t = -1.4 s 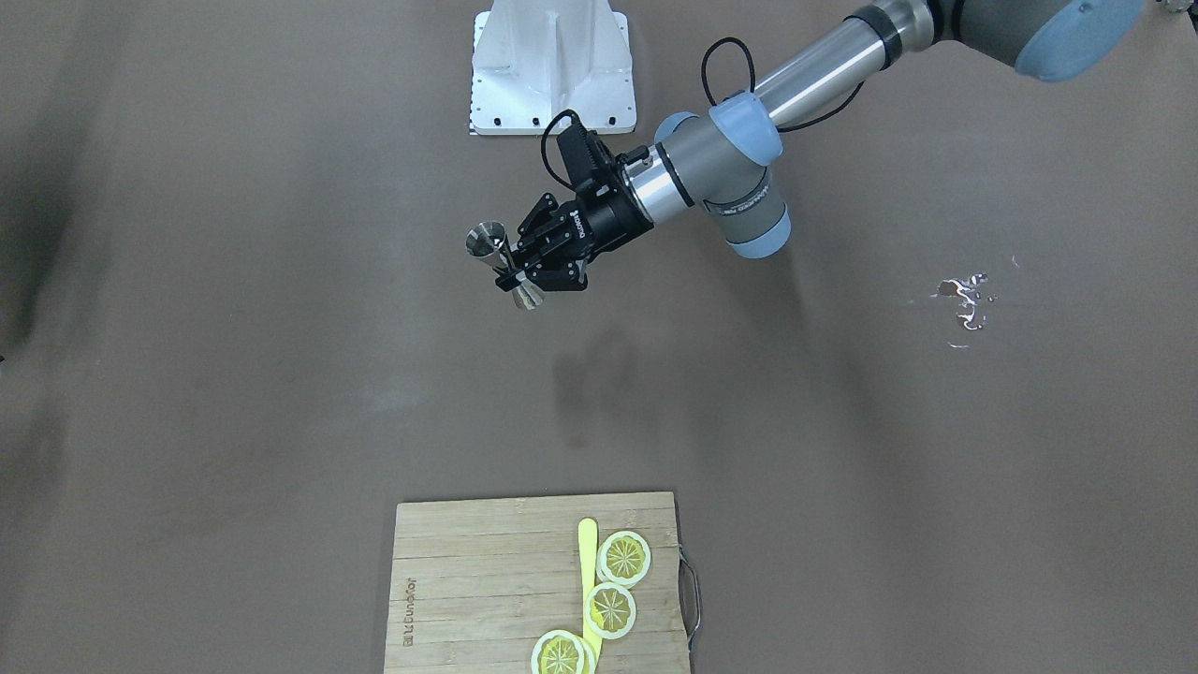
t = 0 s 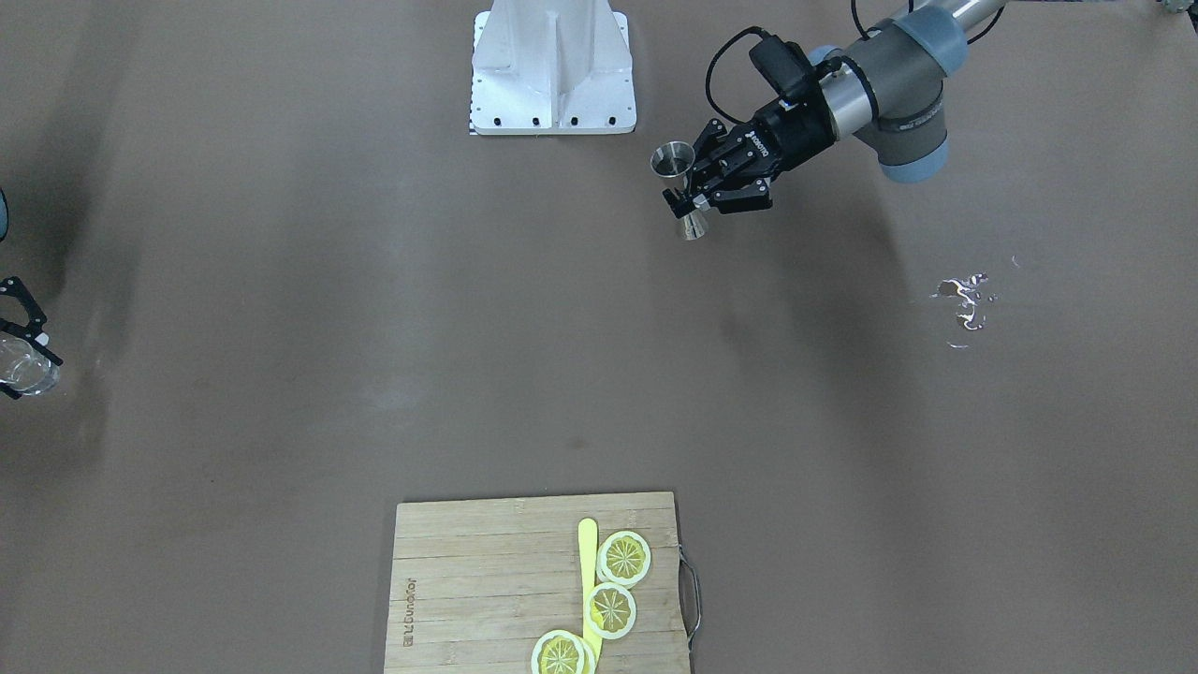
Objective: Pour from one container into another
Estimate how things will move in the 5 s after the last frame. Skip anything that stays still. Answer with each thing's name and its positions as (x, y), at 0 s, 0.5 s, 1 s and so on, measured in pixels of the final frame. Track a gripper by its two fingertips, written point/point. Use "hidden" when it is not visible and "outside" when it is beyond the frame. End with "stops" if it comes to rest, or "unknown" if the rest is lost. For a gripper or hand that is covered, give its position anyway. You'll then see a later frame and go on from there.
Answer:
steel jigger: (681, 191) (745, 220) (808, 248) (872, 276) (935, 303) (947, 326) (948, 349) (944, 371) (930, 386) (912, 382) (901, 378)
small clear glass: (21, 365) (43, 349) (66, 333) (79, 327) (88, 324) (90, 326) (91, 328) (88, 327) (83, 322) (94, 323) (101, 322)
robot's left gripper: (667, 214)/(661, 203) (725, 234)/(714, 224) (800, 275)/(783, 267) (881, 307)/(861, 303) (947, 329)/(927, 329) (961, 357)/(944, 360) (970, 372)/(955, 378) (947, 394)/(934, 400) (936, 408)/(924, 415) (918, 402)/(906, 408) (905, 393)/(893, 399)
robot's right gripper: (59, 373)/(22, 402) (67, 346)/(32, 375) (103, 338)/(73, 366) (123, 329)/(96, 357) (125, 327)/(98, 355) (130, 325)/(104, 353) (134, 323)/(108, 352) (137, 303)/(89, 356) (136, 299)/(89, 352) (146, 299)/(100, 352) (151, 290)/(108, 344)

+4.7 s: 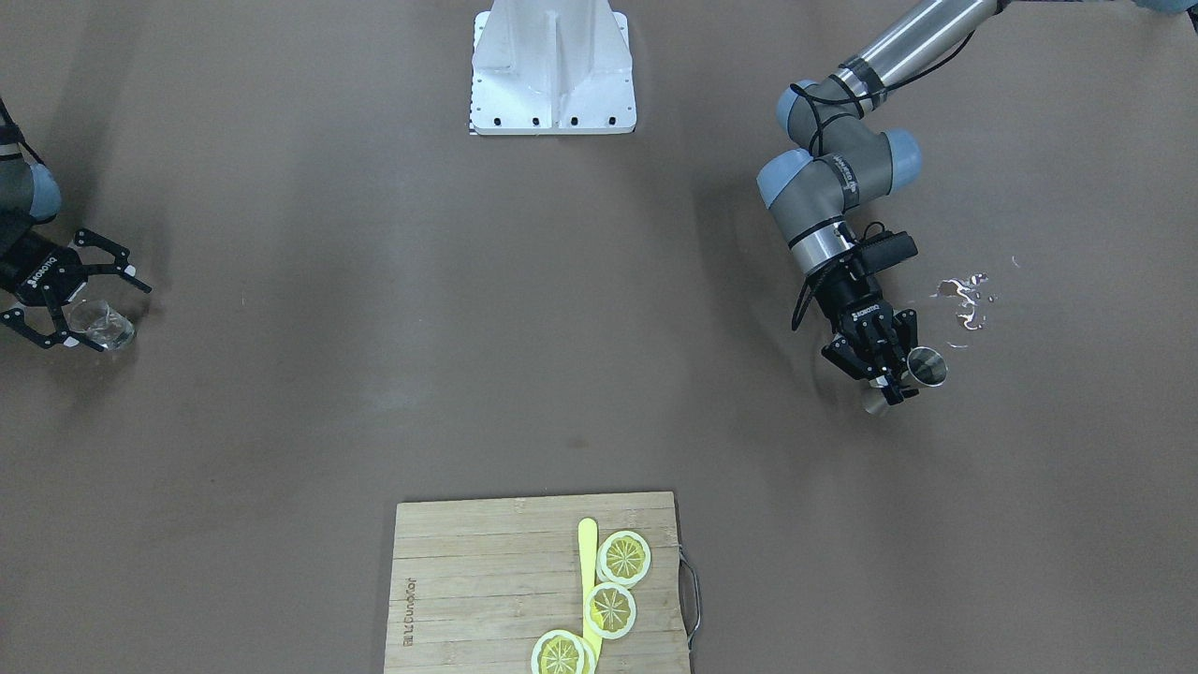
robot's left gripper: (910, 398)/(898, 404) (902, 390)/(890, 395) (898, 387)/(886, 393) (898, 386)/(886, 392) (901, 384)/(883, 393) (910, 376)/(870, 394) (916, 365)/(861, 390) (939, 344)/(882, 371) (943, 331)/(882, 357) (940, 317)/(873, 342) (910, 316)/(837, 337)
robot's right gripper: (152, 297)/(107, 351) (147, 287)/(105, 340) (101, 272)/(55, 327) (33, 246)/outside outside outside outside outside outside outside outside

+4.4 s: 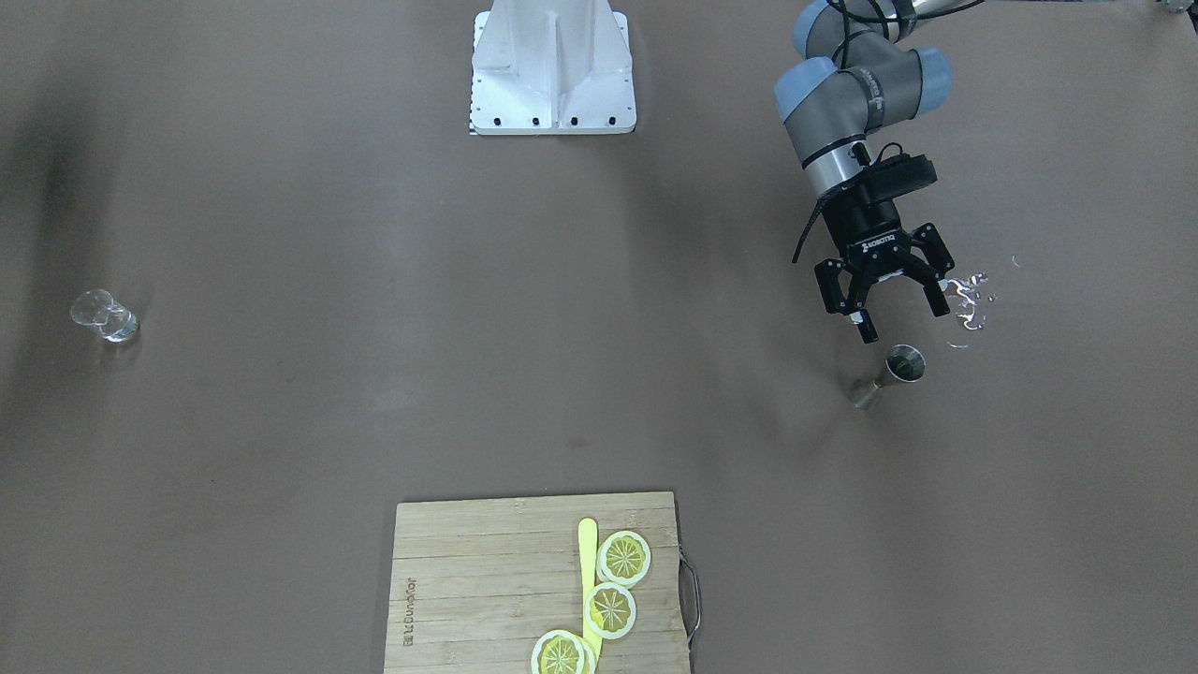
robot's left gripper: (941, 318)/(875, 344) (916, 315)/(844, 337) (852, 318)/(774, 325) (780, 315)/(706, 306) (756, 314)/(694, 289) (769, 322)/(710, 286) (827, 328)/(760, 285) (957, 335)/(878, 295) (1121, 319)/(1032, 289) outside/(1154, 247) outside/(1180, 186)

